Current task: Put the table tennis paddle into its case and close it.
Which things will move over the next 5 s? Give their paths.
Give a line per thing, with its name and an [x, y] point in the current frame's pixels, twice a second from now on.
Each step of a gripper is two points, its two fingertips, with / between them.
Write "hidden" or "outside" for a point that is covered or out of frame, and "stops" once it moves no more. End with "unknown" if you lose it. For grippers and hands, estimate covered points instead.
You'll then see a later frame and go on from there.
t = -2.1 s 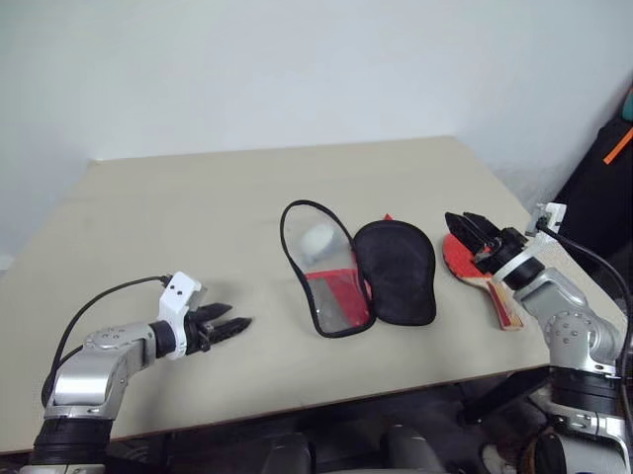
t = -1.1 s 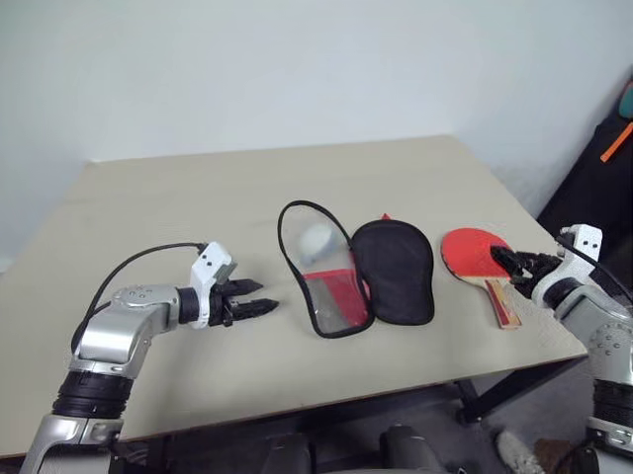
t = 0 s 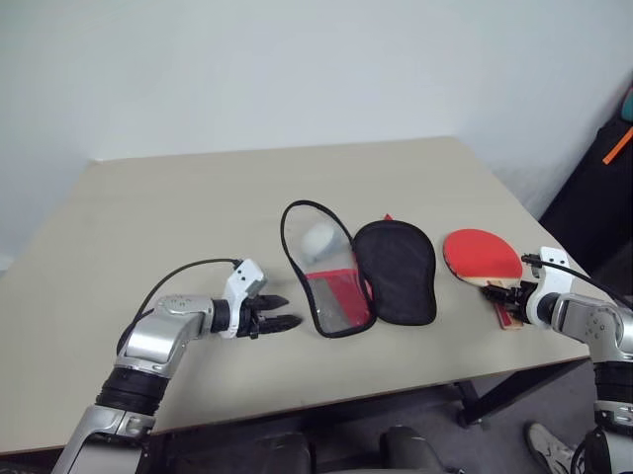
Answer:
red table tennis paddle: [486, 269] [484, 260] [472, 218] [409, 243] [397, 252] [390, 258] [382, 261] stops
red and black paddle case: [357, 271] [357, 271] [357, 271] [354, 271] [349, 273] [348, 272] [349, 272] [349, 272] [360, 269] [372, 267] [387, 272]
left gripper: [303, 319]/[290, 301] [304, 318]/[291, 300] [306, 317]/[292, 299] [307, 316]/[294, 298] [308, 315]/[296, 297] [310, 315]/[299, 296] [311, 314]/[300, 295] [312, 315]/[301, 295] [327, 303]/[315, 285] [342, 291]/[329, 276] [372, 283]/[357, 273]
right gripper: [481, 290]/[493, 285] [482, 285]/[490, 280] [465, 245]/[473, 239] [409, 269]/[418, 263] [394, 280]/[403, 275] [389, 288]/[398, 283] [383, 291]/[392, 285] [386, 289]/[398, 283] [412, 270]/[434, 265] [439, 251]/[470, 248] [471, 248]/[497, 254]

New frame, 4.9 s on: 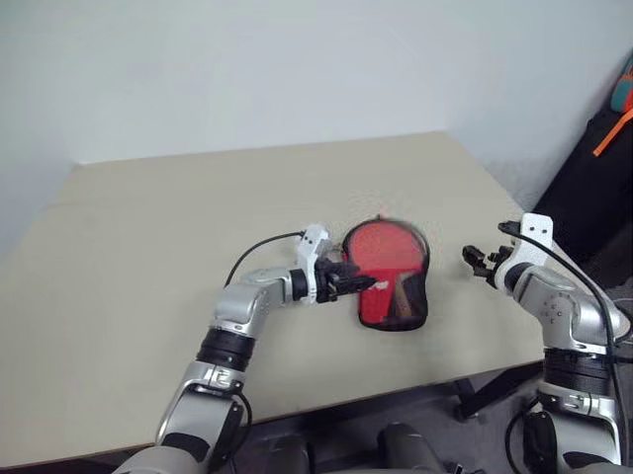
red table tennis paddle: [386, 262] [387, 262] [389, 266] [388, 275] [381, 293] [387, 303] stops
red and black paddle case: [387, 272] [388, 273] [389, 277] [388, 287] [380, 306] [386, 318] [385, 321] stops
blue and white plush zipper charm: [312, 243] [313, 243] [315, 242] [314, 243] [314, 247] [318, 255] stops
left gripper: [377, 280]/[360, 268] [372, 290]/[363, 286] [382, 299]/[376, 295] [376, 314]/[369, 308] [358, 337]/[352, 331] [369, 352]/[362, 345] [370, 355]/[364, 347] [376, 350]/[367, 340] [395, 346]/[381, 330] [414, 342]/[395, 319] [414, 340]/[395, 318]
right gripper: [464, 250]/[492, 256] [483, 244]/[506, 253] [481, 246]/[503, 254] [484, 247]/[506, 256] [488, 248]/[508, 257] [487, 253]/[508, 260] [486, 253]/[508, 261] [456, 250]/[475, 255] [386, 246]/[400, 247] [315, 243]/[324, 238] [313, 246]/[322, 239]

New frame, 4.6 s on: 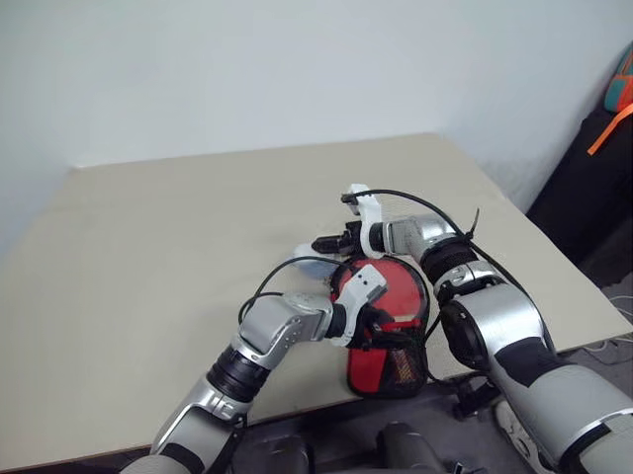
red table tennis paddle: [386, 307] [386, 307] [386, 307] [387, 307] [392, 306] [398, 305] [403, 307] [406, 308] [405, 309] [409, 312] [412, 315]
red and black paddle case: [383, 325] [382, 324] [382, 324] [383, 324] [388, 322] [394, 320] [398, 321] [401, 322] [400, 323] [404, 325] [406, 327]
blue and white plush zipper charm: [315, 260] [316, 255] [316, 251] [334, 240] [392, 242] [449, 244] [463, 264] [475, 286] [473, 324] [447, 367] [426, 380]
right gripper: [311, 246]/[320, 240] [313, 246]/[322, 239] [316, 247]/[324, 238] [333, 241]/[342, 233] [393, 245]/[399, 238] [452, 249]/[456, 243] [469, 270]/[471, 264] [482, 293]/[483, 286] [481, 332]/[491, 325] [460, 385]/[470, 372] [439, 399]/[449, 385]

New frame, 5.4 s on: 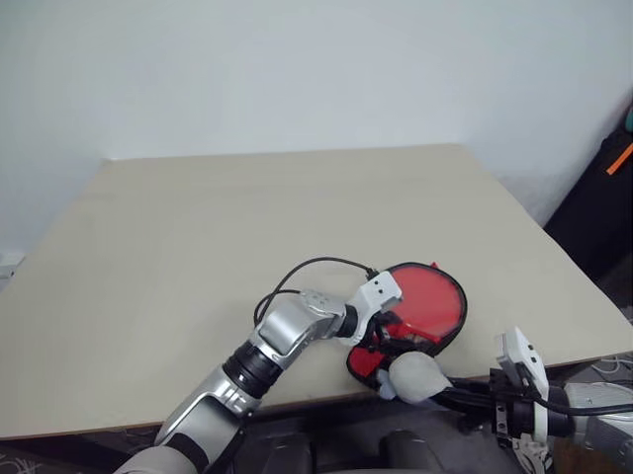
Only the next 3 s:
red table tennis paddle: [415, 314] [418, 310] [417, 308] [396, 303] stops
red and black paddle case: [409, 326] [412, 323] [411, 320] [388, 310] stops
blue and white plush zipper charm: [415, 380] [405, 418] [403, 392] [381, 329] stops
left gripper: [418, 347]/[402, 320] [423, 342]/[407, 316] [422, 339]/[405, 313] [373, 287]/[354, 274] [371, 296]/[352, 279] [350, 289]/[331, 276] [332, 280]/[313, 270]
right gripper: [428, 397]/[439, 382] [423, 435]/[433, 420] [416, 398]/[427, 383] [392, 335]/[405, 326] [388, 329]/[404, 319] [390, 302]/[406, 293] [401, 278]/[417, 272]

